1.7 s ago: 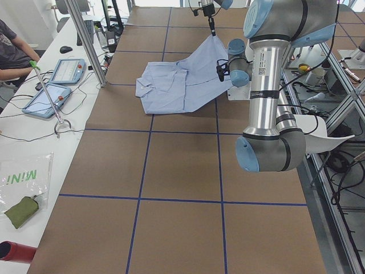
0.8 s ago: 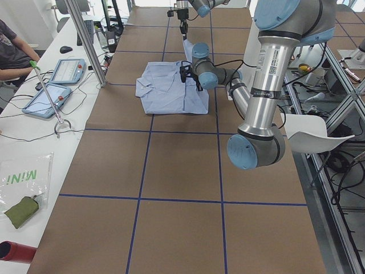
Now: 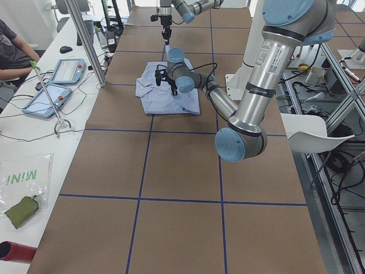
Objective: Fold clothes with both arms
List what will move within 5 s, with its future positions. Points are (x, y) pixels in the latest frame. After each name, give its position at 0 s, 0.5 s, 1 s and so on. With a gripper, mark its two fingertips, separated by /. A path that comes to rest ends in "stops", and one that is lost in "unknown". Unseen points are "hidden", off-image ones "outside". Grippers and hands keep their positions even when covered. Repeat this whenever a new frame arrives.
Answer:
robot's left gripper: (173, 94)/(173, 94) (161, 99)/(161, 99) (154, 104)/(154, 104) (151, 107)/(151, 107) (150, 110)/(150, 110) (148, 110)/(148, 109) (143, 114)/(143, 101) (144, 111)/(144, 97) stops
robot's right gripper: (167, 45)/(167, 45) (161, 47)/(162, 47) (157, 51)/(157, 51) (155, 52)/(155, 52) (155, 53)/(155, 53) (155, 54)/(156, 53) (155, 55)/(160, 51) (169, 57)/(173, 54) (176, 63)/(179, 58) stops

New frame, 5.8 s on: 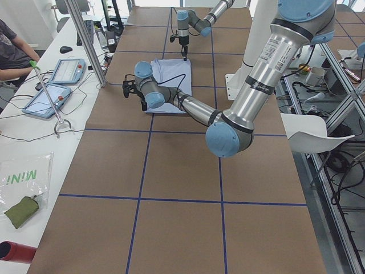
light blue shirt: (169, 86) (180, 81) (190, 76) (199, 72) stops
robot's left gripper: (144, 109)/(143, 95) (145, 104)/(144, 90) (145, 103)/(145, 89) (145, 104)/(145, 90) (151, 103)/(151, 89) (183, 96)/(179, 83) (202, 96)/(197, 85) (201, 100)/(196, 91) (197, 104)/(192, 95) (196, 103)/(192, 98) (193, 98)/(192, 98)
robot's right gripper: (185, 60)/(185, 60) (201, 52)/(201, 52) (220, 48)/(220, 48) (234, 51)/(234, 51) (223, 51)/(222, 49) (202, 43)/(203, 42) (193, 39)/(195, 38) stops

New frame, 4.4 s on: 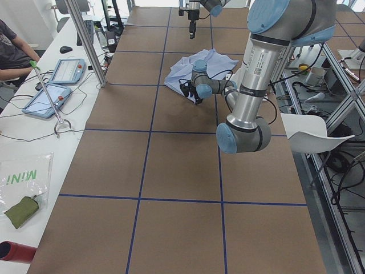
light blue shirt: (198, 74) (198, 73) (193, 74) (181, 79) (173, 82) (171, 82) stops
robot's left gripper: (196, 104)/(192, 97) (194, 99)/(194, 99) (177, 94)/(176, 94) (145, 95)/(145, 95) (133, 87)/(133, 87) (133, 90)/(132, 84) (141, 98)/(141, 85) (153, 100)/(153, 86) (157, 97)/(156, 84) stops
robot's right gripper: (192, 39)/(193, 38) (191, 39)/(193, 38) (190, 38)/(192, 37) (188, 37)/(190, 36) (187, 37)/(189, 36) (185, 39)/(188, 37) (182, 50)/(184, 46) (177, 66)/(178, 58) (176, 77)/(176, 69) (178, 81)/(178, 72) (179, 77)/(179, 68)

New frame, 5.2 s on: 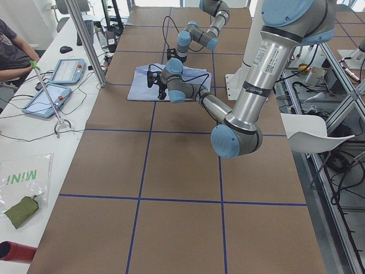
robot's left gripper: (159, 97)/(158, 84) (160, 96)/(159, 82) (161, 94)/(160, 81) (167, 91)/(166, 77) (168, 91)/(166, 78) (167, 92)/(166, 79) (167, 92)/(166, 79) (167, 93)/(166, 80) (167, 94)/(166, 80) (168, 94)/(166, 81) (178, 94)/(175, 81)
robot's right gripper: (180, 74)/(179, 64) (179, 66)/(178, 56) (179, 59)/(178, 50) (187, 61)/(188, 53) (197, 70)/(199, 63) (202, 74)/(203, 68) (204, 74)/(205, 69) (204, 73)/(204, 72) (203, 71)/(203, 71) (203, 70)/(203, 69) (202, 70)/(203, 66)

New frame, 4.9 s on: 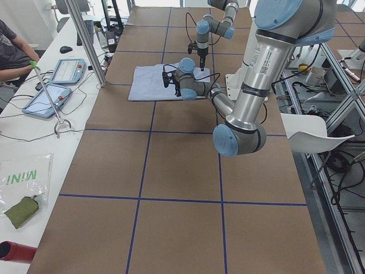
robot's left gripper: (176, 94)/(174, 81) (194, 96)/(189, 84) (205, 96)/(199, 85) (210, 97)/(204, 87) (211, 98)/(205, 88) (211, 97)/(206, 89) (209, 95)/(207, 92) (209, 91)/(209, 91) stops

